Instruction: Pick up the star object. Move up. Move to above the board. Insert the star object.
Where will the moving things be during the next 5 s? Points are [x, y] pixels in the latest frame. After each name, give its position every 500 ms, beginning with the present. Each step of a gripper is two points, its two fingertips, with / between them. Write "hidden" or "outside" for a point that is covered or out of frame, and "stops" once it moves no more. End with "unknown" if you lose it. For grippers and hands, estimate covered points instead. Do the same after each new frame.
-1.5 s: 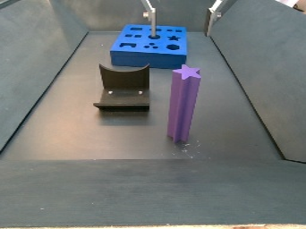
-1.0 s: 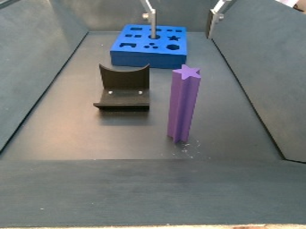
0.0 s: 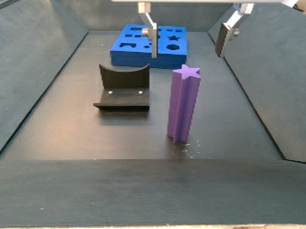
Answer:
purple star peg: [183, 104] [181, 103] [180, 102] [180, 102] [183, 101] [184, 96] [176, 72] [167, 49] [174, 25] [175, 12] [175, 5]
gripper: [159, 54]/[214, 54] [159, 71]/[211, 70] [168, 91]/[198, 90] [172, 92]/[195, 92] [176, 92]/[198, 92] [179, 83]/[202, 82] [177, 52]/[204, 53] [159, 9]/[198, 14] outside outside outside

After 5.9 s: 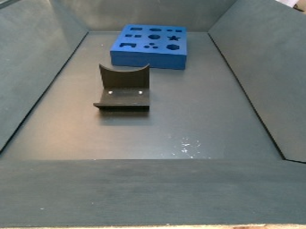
purple star peg: hidden hidden [166, 2] [166, 6] [171, 13] [176, 18] [175, 19] [173, 19] [172, 19] [173, 21] [175, 24]
gripper: outside outside outside outside outside outside outside outside outside [169, 6]/[181, 7] [169, 14]/[181, 15]

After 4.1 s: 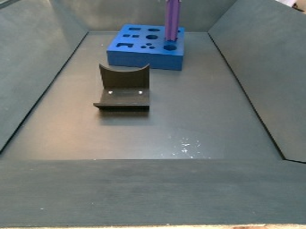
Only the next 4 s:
purple star peg: [172, 19] [173, 22] [175, 25] [176, 27] stops
gripper: outside/[180, 0] [169, 7]/[181, 8] [169, 15]/[181, 17] [171, 16]/[183, 18] [172, 16]/[184, 17] [172, 17]/[184, 19] stops

